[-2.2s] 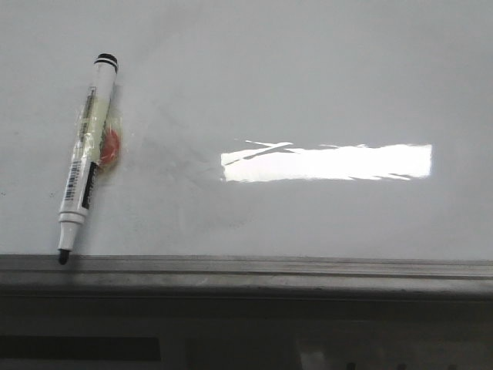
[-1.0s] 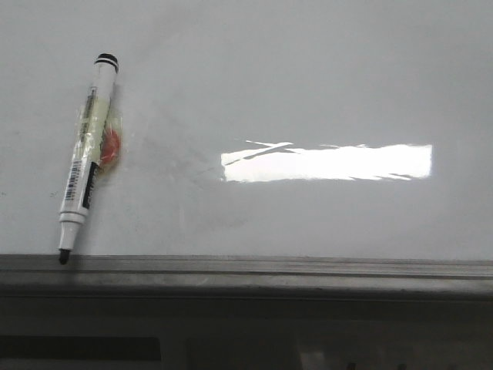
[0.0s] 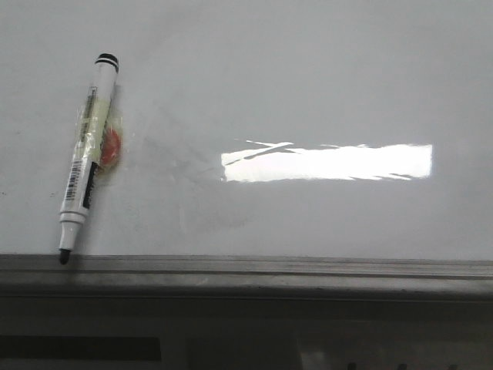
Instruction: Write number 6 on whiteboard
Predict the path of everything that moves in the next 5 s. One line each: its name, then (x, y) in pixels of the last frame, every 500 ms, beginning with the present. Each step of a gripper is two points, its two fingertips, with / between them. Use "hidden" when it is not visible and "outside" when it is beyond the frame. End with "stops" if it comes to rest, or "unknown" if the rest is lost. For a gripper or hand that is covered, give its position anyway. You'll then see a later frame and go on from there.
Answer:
white marker with taped red magnet: (87, 154) (87, 154) (87, 154) (87, 154) (87, 154) (87, 154) (87, 154) (87, 154) (88, 155) (109, 147) (179, 102)
left black gripper: outside outside outside outside outside outside outside (90, 172)/(50, 155) (112, 197)/(74, 182) (116, 190)/(90, 172) (170, 166)/(142, 135)

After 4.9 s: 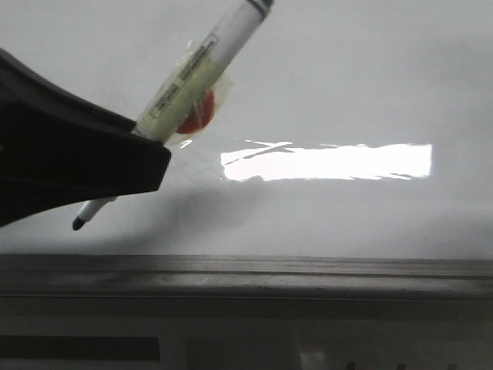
white marker with taped red magnet: (176, 106) (197, 84) (193, 101) (216, 115) (240, 29) (215, 50) (185, 116) (161, 99) (145, 101) (146, 114) (143, 115)
left black gripper: (165, 170)/(137, 140) (194, 150)/(165, 111) (193, 163)/(166, 121) (111, 90)/(81, 48) outside outside outside (67, 121)/(39, 82) (118, 158)/(89, 119) (147, 160)/(120, 135) (137, 171)/(112, 150)
right black gripper: outside (222, 32)/(299, 39) (201, 47)/(259, 50) (215, 61)/(262, 63) (256, 0)/(297, 2) outside (176, 70)/(223, 73) (149, 49)/(201, 52) (127, 50)/(187, 52) (124, 64)/(187, 66) (103, 38)/(188, 50)

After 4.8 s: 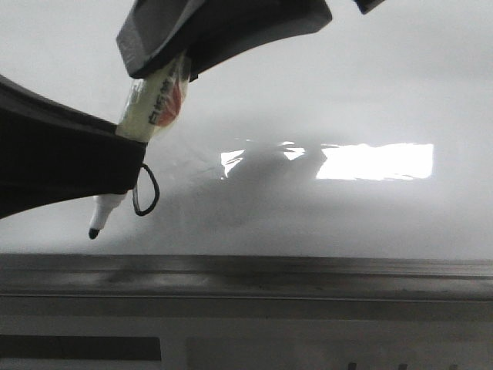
white marker with taped red magnet: (146, 113) (137, 117) (64, 141) (62, 150) (67, 148) stops
left black gripper: (141, 166)/(116, 143) (129, 179)/(105, 160) (73, 172)/(51, 165) (72, 177)/(48, 168) (59, 92)/(21, 119) outside outside outside outside outside outside
right black gripper: (126, 61)/(189, 65) (66, 2)/(187, 27) (77, 0)/(176, 5) (77, 0)/(176, 5) outside outside outside outside outside outside outside

